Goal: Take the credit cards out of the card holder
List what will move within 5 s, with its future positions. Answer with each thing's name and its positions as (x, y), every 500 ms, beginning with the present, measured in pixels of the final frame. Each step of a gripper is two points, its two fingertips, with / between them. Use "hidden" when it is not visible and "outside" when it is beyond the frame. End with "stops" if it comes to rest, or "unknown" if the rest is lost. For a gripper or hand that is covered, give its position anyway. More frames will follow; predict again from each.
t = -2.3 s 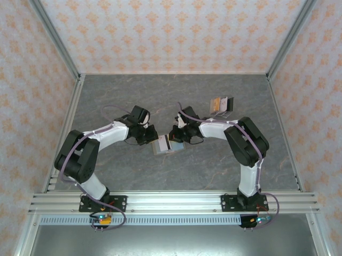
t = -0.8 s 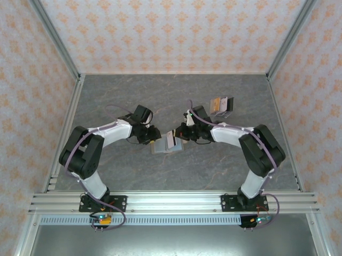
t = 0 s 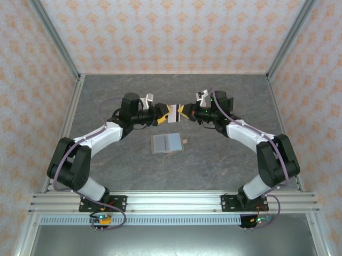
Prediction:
white card with black stripe: (174, 114) (175, 103) (175, 102) (206, 104) (224, 104) stops
robot's left gripper: (168, 116)/(171, 111) (171, 106)/(171, 106) (171, 107)/(172, 105) (151, 116)/(159, 104) (142, 119)/(154, 109) (141, 121)/(154, 112) (141, 121)/(154, 112) (138, 124)/(151, 115) (131, 132)/(145, 122) (128, 133)/(143, 122) (133, 134)/(146, 124)
robot's right gripper: (179, 111)/(179, 111) (179, 101)/(180, 103) (177, 100)/(177, 100) (203, 99)/(203, 99) (230, 94)/(230, 94) (228, 101)/(228, 101) (226, 99)/(230, 100) (222, 100)/(227, 103) (175, 130)/(185, 130) (161, 143)/(170, 143) (166, 144)/(172, 144)

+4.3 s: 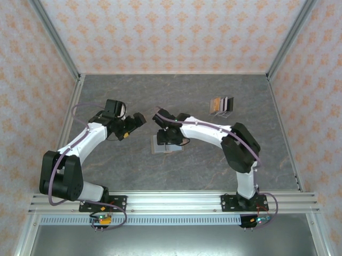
robot's left gripper: (130, 133)/(144, 123) (131, 133)/(144, 122) (142, 135)/(150, 129) (154, 138)/(160, 134) (157, 135)/(163, 131) (158, 135)/(164, 131) (162, 135)/(167, 132) (167, 137)/(172, 133) (174, 139)/(179, 135) (176, 141)/(181, 138) (176, 145)/(183, 141)
robot's right gripper: (162, 141)/(172, 141) (163, 144)/(171, 143) (167, 144)/(172, 144) (167, 144)/(171, 144) (167, 144)/(171, 144) (167, 144)/(171, 144) (166, 143)/(173, 144) (173, 139)/(180, 140) (183, 131)/(190, 133) (190, 130)/(197, 132) (189, 131)/(196, 133)

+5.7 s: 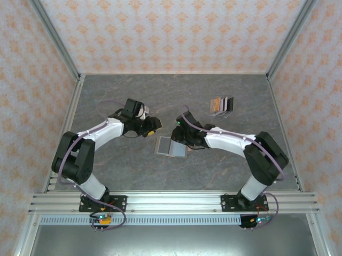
black credit card: (165, 146) (165, 146) (165, 146) (165, 146) (166, 146) (167, 146) (167, 146) (167, 146) (168, 146) (169, 145) (171, 145)
robot's left gripper: (155, 131)/(161, 127) (155, 139)/(160, 135) (157, 142)/(162, 139) (159, 147)/(163, 145) (159, 148)/(165, 146) (161, 149)/(166, 147) (161, 149)/(166, 147) (160, 149)/(166, 148) (161, 150)/(167, 149) (163, 150)/(165, 149) (166, 146)/(171, 144)

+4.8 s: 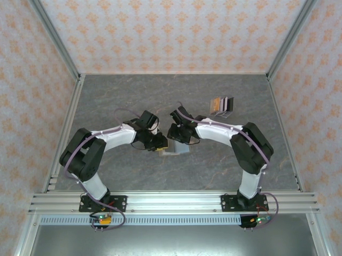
black credit card: (170, 145) (174, 144) (178, 144) (180, 144) (179, 144) (178, 144) (178, 144) (173, 143) (166, 142) (171, 129) (179, 114)
robot's left gripper: (164, 148)/(167, 147) (170, 141)/(177, 137) (175, 138)/(184, 133) (171, 139)/(176, 136) (171, 143)/(175, 140) (172, 144)/(175, 142) (172, 144)/(173, 143) (170, 143)/(170, 143) (163, 140)/(163, 140) (164, 122)/(165, 122) (176, 107)/(176, 107)
robot's right gripper: (170, 136)/(175, 138) (182, 128)/(189, 130) (188, 126)/(195, 129) (185, 137)/(187, 138) (183, 140)/(186, 141) (181, 141)/(184, 141) (182, 141)/(184, 141) (182, 140)/(184, 141) (182, 139)/(185, 140) (180, 117)/(190, 122) (183, 101)/(188, 110)

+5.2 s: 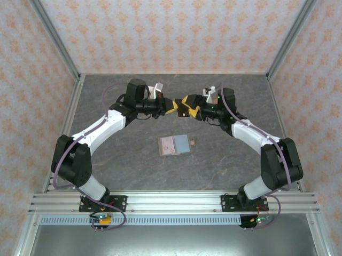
black credit card: (182, 108) (189, 106) (197, 105) (229, 103) stops
pink floral card: (168, 146) (168, 146) (168, 146) (168, 146) (168, 146) (168, 146) (168, 146) (168, 146) (168, 145) (170, 144) (175, 141)
robot's left gripper: (177, 107)/(177, 107) (176, 109)/(176, 109) (159, 117)/(169, 110) (131, 117)/(150, 114) (127, 118)/(147, 115) (129, 118)/(149, 116) (130, 119)/(149, 116) (131, 122)/(150, 118) (136, 128)/(154, 123) (139, 133)/(156, 128) (154, 138)/(168, 135)
robot's right gripper: (183, 101)/(186, 109) (185, 104)/(185, 106) (201, 101)/(201, 101) (237, 93)/(237, 93) (234, 93)/(234, 93) (233, 96)/(233, 96) (231, 98)/(234, 99) (226, 101)/(234, 104) (173, 130)/(181, 133) (170, 136)/(177, 139) (181, 133)/(187, 136)

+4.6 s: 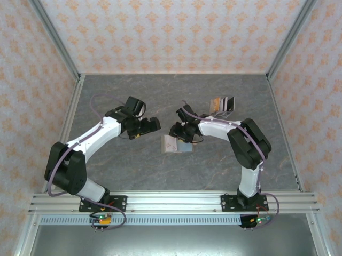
pink floral card: (170, 143) (176, 140) stops
robot's left gripper: (141, 134)/(158, 128) (158, 139)/(170, 135) (167, 136)/(172, 135) (170, 137)/(172, 136) (169, 137)/(171, 137) (170, 138)/(171, 137) (170, 138)/(171, 137) (169, 138)/(171, 137) (171, 136)/(173, 135) (171, 139)/(172, 138) (171, 139)/(172, 138)
robot's right gripper: (172, 135)/(179, 138) (182, 133)/(186, 135) (182, 137)/(184, 138) (182, 136)/(184, 137) (182, 137)/(184, 138) (181, 137)/(183, 138) (182, 137)/(183, 138) (188, 137)/(188, 137) (183, 137)/(185, 138) stops

